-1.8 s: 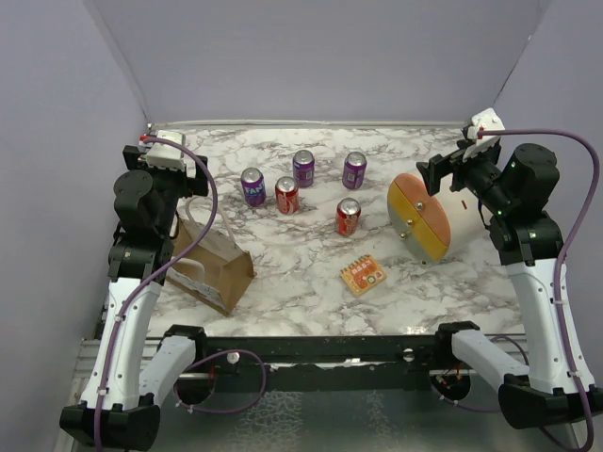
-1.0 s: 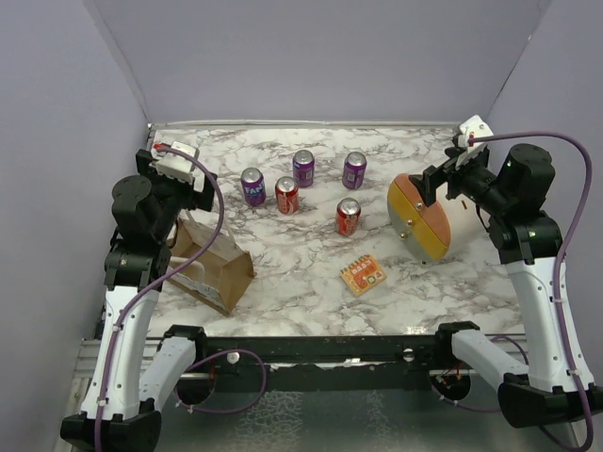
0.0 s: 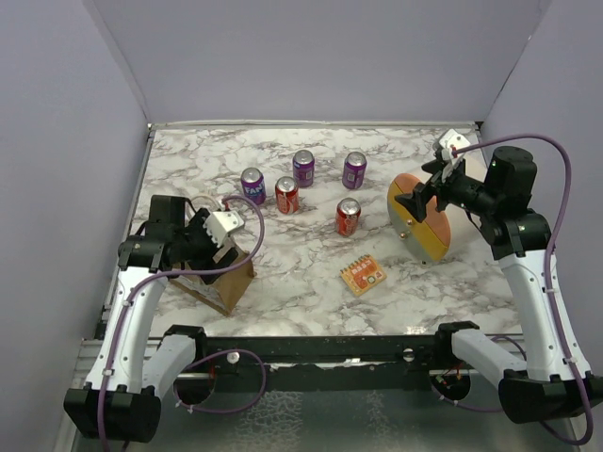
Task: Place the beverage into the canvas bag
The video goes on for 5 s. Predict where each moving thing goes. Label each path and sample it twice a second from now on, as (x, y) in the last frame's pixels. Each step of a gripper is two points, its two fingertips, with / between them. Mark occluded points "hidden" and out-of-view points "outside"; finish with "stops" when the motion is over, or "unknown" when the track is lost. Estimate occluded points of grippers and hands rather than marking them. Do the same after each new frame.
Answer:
canvas bag: (212, 266) (214, 265) (233, 260) (239, 254) (241, 250) (240, 250) (239, 250) (239, 250) (259, 250) (277, 256) (290, 262)
red cola can: (348, 217) (348, 217) (348, 217) (348, 217) (348, 217) (348, 217) (345, 214) (341, 208) (337, 203) (336, 200) (332, 208)
robot's left gripper: (211, 242)/(228, 269) (232, 245)/(239, 255) (269, 235)/(271, 237) (283, 225)/(290, 230) (280, 208)/(298, 232) (251, 189)/(273, 217) (186, 183)/(221, 196) (189, 214)/(219, 223) (227, 219)/(247, 227) (266, 237)/(283, 249) (256, 221)/(273, 237)
robot's right gripper: (396, 195)/(422, 166) (392, 195)/(416, 167) (368, 195)/(385, 165) (336, 209)/(347, 177) (338, 209)/(352, 181) (340, 219)/(353, 194) (340, 221)/(349, 204) (338, 209)/(346, 191) (337, 209)/(344, 190) (334, 211)/(337, 189) (337, 211)/(337, 185)

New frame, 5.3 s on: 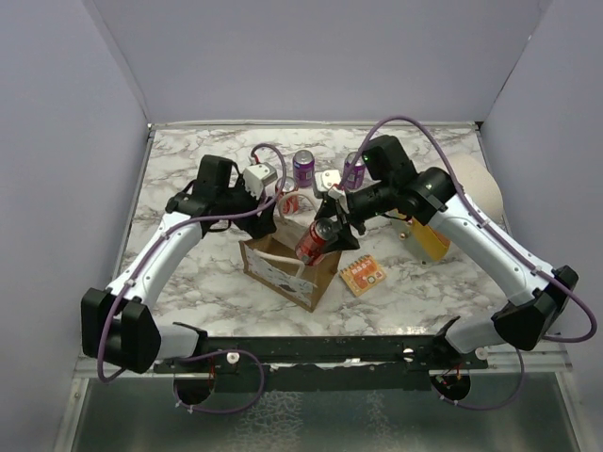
canvas bag: (290, 263) (290, 262) (290, 262) (297, 257) (301, 253) stops
red cola can: (317, 240) (319, 246) (318, 242) (318, 230) (308, 227) (306, 232) (302, 236) (296, 240) (295, 244) stops
robot's left gripper: (260, 212)/(276, 228) (273, 202)/(284, 223) (283, 215)/(285, 221) (277, 215)/(278, 217) (267, 209)/(282, 223) (257, 213)/(274, 230) (260, 231)/(272, 244) (249, 224)/(263, 235) (251, 210)/(265, 220) (268, 207)/(280, 219) (281, 214)/(282, 216)
robot's right gripper: (321, 246)/(316, 221) (321, 254)/(317, 229) (321, 249)/(318, 224) (321, 234)/(320, 208) (309, 232)/(309, 207) (306, 239)/(306, 216) (305, 239)/(306, 216) (294, 249)/(295, 227) (291, 253)/(292, 231) (290, 254)/(291, 232) (289, 261)/(287, 239)

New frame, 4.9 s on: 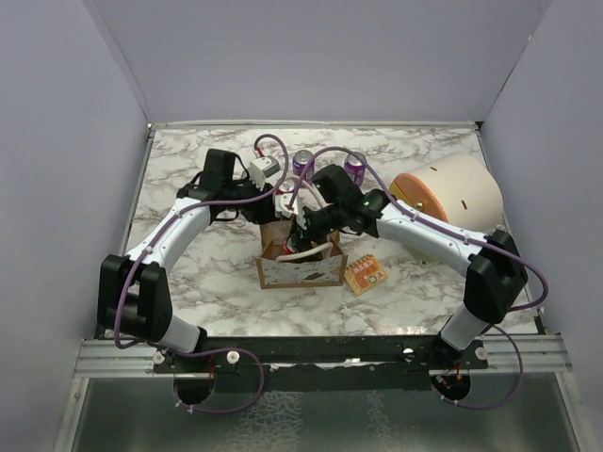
red cola can: (295, 247) (285, 253) (282, 256) (280, 260) (278, 263) stops
robot's right gripper: (291, 260)/(289, 238) (283, 268)/(279, 246) (281, 273)/(277, 251) (277, 274)/(275, 252) (274, 274)/(273, 252) (273, 274)/(272, 252) (275, 274)/(273, 245) (282, 271)/(281, 240) (293, 246)/(297, 214) (335, 187)/(352, 160) (324, 181)/(339, 158)

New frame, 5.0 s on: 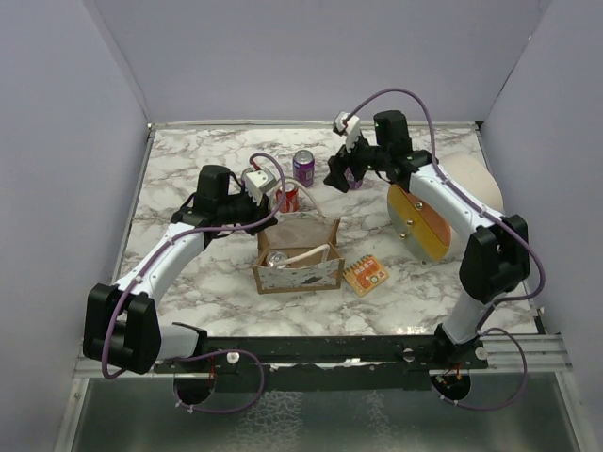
red cola can: (286, 195) (286, 195) (286, 195) (286, 195) (288, 194) (298, 183) (323, 155) (324, 194) (308, 227) (301, 246) (299, 258)
robot's right gripper: (323, 182)/(338, 158) (292, 201)/(306, 180) (282, 200)/(297, 179) (274, 197)/(288, 178) (277, 196)/(289, 181) (285, 182)/(298, 167) (315, 150)/(332, 129) (319, 202)/(324, 178) (306, 232)/(306, 210) (300, 250)/(299, 230) (301, 267)/(298, 248)

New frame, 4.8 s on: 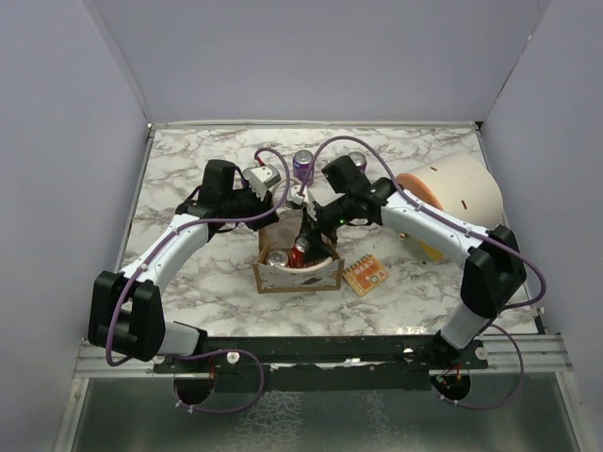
red cola can: (301, 254) (298, 263) stops
robot's right gripper: (301, 259)/(299, 239) (300, 269)/(297, 249) (296, 273)/(293, 253) (296, 276)/(292, 255) (297, 277)/(293, 256) (298, 277)/(294, 252) (299, 276)/(295, 247) (300, 269)/(296, 238) (303, 258)/(302, 225) (329, 217)/(339, 185) (334, 167)/(355, 143)

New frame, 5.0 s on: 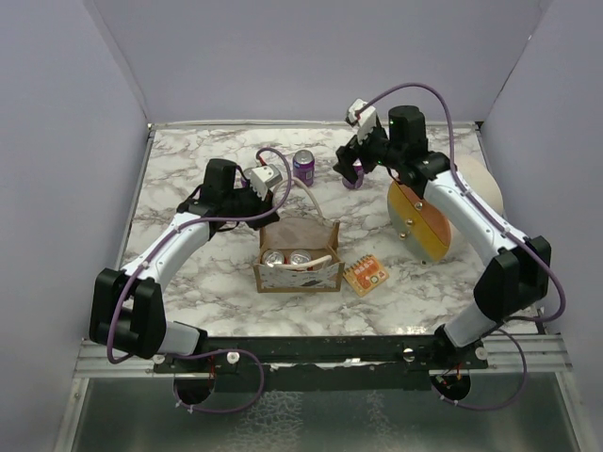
purple soda can: (353, 170) (353, 170) (353, 170) (353, 170) (353, 166) (353, 157) (332, 198) (309, 223) (292, 229) (286, 233) (285, 237)
robot's left gripper: (278, 215)/(279, 217) (277, 216)/(279, 217) (277, 216)/(279, 217) (277, 216)/(279, 217) (277, 216)/(279, 218) (267, 200)/(282, 220) (256, 212)/(272, 235) (262, 232)/(270, 242) (259, 233)/(265, 241) stops
robot's right gripper: (334, 167)/(355, 143) (335, 160)/(359, 141) (344, 163)/(368, 148) (344, 172)/(363, 159) (344, 172)/(360, 162) (350, 155)/(364, 139) (338, 203)/(342, 180) (310, 232)/(309, 209) (290, 239)/(290, 216) (286, 237)/(289, 215) (284, 246)/(289, 226)

